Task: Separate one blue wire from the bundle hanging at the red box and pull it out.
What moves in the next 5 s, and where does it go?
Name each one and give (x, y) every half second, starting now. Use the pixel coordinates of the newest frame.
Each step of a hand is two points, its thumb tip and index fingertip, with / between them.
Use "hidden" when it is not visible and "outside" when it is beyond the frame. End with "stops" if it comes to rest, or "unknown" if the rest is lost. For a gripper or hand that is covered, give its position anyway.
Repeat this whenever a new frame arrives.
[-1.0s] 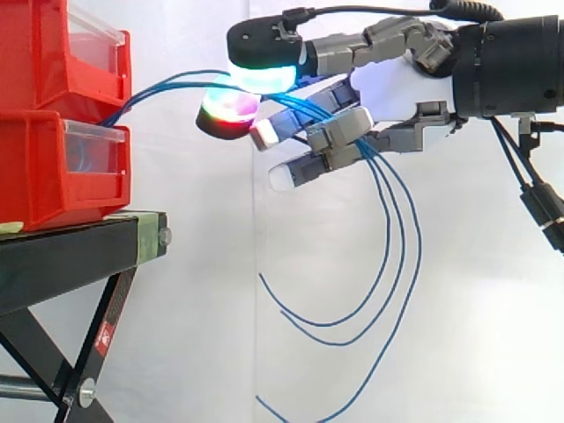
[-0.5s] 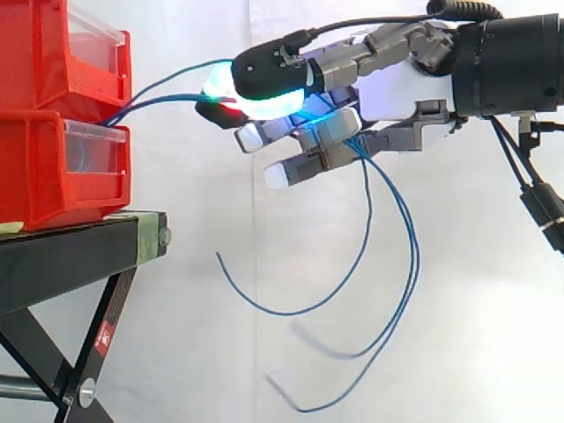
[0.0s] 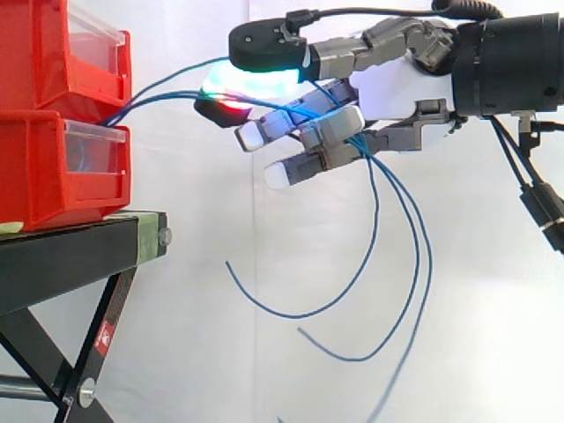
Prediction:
blue wire: (365, 152) (367, 152) (367, 163) (369, 171) (353, 176) (348, 179) (344, 176) (353, 194) (369, 236) (395, 261) (414, 243)
blue wire: (382, 169) (384, 167) (389, 160) (391, 160) (372, 180) (370, 184) (247, 241) (234, 257) (239, 256) (238, 256) (233, 256)
blue wire: (420, 217) (426, 217) (429, 217) (429, 217) (394, 220) (348, 231) (238, 255) (199, 261) stops
five-fingered robot hand: (241, 83)/(214, 95) (238, 51)/(214, 95) (235, 36)/(221, 100) (233, 45)/(222, 101) (233, 53)/(222, 101) (232, 56)/(221, 101) (232, 52)/(218, 96) (245, 94)/(232, 135) (282, 173)/(273, 208) (329, 226)/(321, 257) (351, 207)/(340, 239)

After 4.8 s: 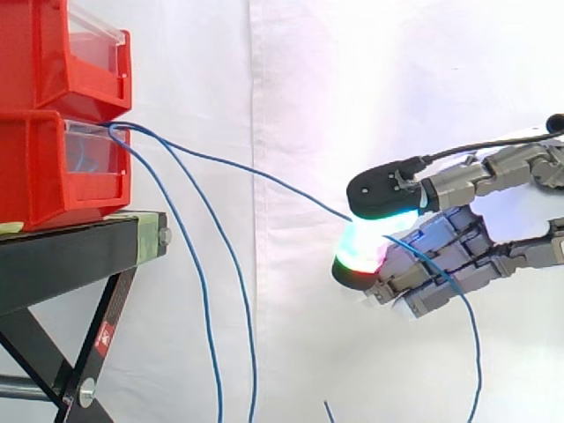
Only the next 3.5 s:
blue wire: (420, 256) (405, 224) stops
five-fingered robot hand: (360, 228)/(352, 259) (337, 175)/(323, 209) stops

